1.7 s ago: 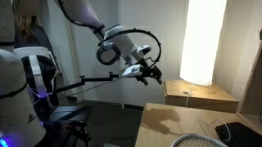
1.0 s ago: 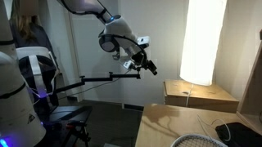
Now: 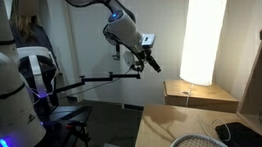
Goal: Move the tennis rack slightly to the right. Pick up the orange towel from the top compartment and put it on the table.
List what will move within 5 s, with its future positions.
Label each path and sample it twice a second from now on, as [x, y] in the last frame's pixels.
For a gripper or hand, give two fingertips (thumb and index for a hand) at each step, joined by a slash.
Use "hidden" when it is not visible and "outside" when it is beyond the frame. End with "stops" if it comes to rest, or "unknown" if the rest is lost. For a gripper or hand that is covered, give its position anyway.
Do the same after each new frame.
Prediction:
human hand holding controller on the left: outside [46, 38]/[49, 43] outside outside outside outside outside outside outside [46, 65]/[48, 69] [45, 66]/[48, 70]
gripper: [159, 72]/[152, 64] [159, 72]/[152, 64] [159, 75]/[153, 67] [163, 89]/[158, 80] [172, 97]/[167, 87] [184, 104]/[180, 93] [186, 106]/[182, 94] [186, 106]/[182, 94] [185, 109]/[181, 98] [183, 115]/[180, 103] [185, 118]/[181, 106]

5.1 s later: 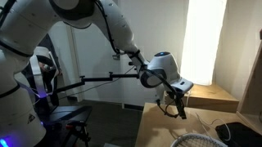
gripper: [185, 119]/[182, 107] [186, 121]/[183, 109] [189, 124]/[186, 112] [193, 129]/[190, 115] [193, 133]/[191, 118] [195, 135]/[192, 120] [196, 137]/[195, 122] [197, 138]/[196, 123] stops

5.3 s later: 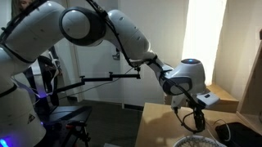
human hand holding controller on the left: [50, 67]/[52, 71] [50, 67]/[52, 71] outside outside outside outside outside [49, 67]/[52, 72] [48, 68]/[50, 74] [44, 71]/[47, 76] [43, 71]/[45, 76]
gripper: [201, 130]/[199, 116] [204, 123]/[202, 110] [204, 125]/[202, 111] [205, 123]/[202, 109] [199, 125]/[197, 114] [197, 123]/[196, 120] [197, 121]/[197, 121] [196, 123]/[196, 123] [199, 125]/[199, 125] [202, 129]/[202, 129] [210, 137]/[210, 137]

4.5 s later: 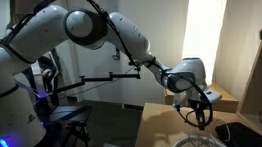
human hand holding controller on the left: [44, 71]/[47, 76] [43, 71]/[45, 76] [36, 72]/[37, 77] [30, 73]/[31, 78] [27, 74]/[28, 78] [21, 75]/[24, 79] outside outside outside outside outside
gripper: [203, 130]/[203, 130] [211, 138]/[211, 138] [219, 144]/[219, 144] outside outside outside outside outside outside outside outside

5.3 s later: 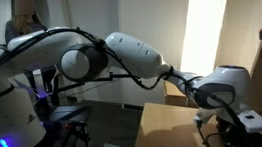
gripper: outside outside outside outside outside outside outside outside outside/[236, 138] [243, 143]/[234, 120] [253, 124]/[241, 102]

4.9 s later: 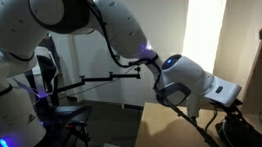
human hand holding controller on the left: [46, 35]/[49, 37] [46, 31]/[51, 35] [50, 28]/[55, 32] [52, 29]/[58, 32] outside outside outside outside outside outside outside
gripper: [252, 129]/[241, 107] [252, 111]/[239, 91] [248, 91]/[234, 74] [242, 72]/[227, 59] [234, 65]/[221, 53] [234, 66]/[221, 54] [234, 66]/[221, 54] [234, 66]/[221, 54] [235, 53]/[221, 43] [237, 38]/[221, 31] [249, 27]/[230, 26]

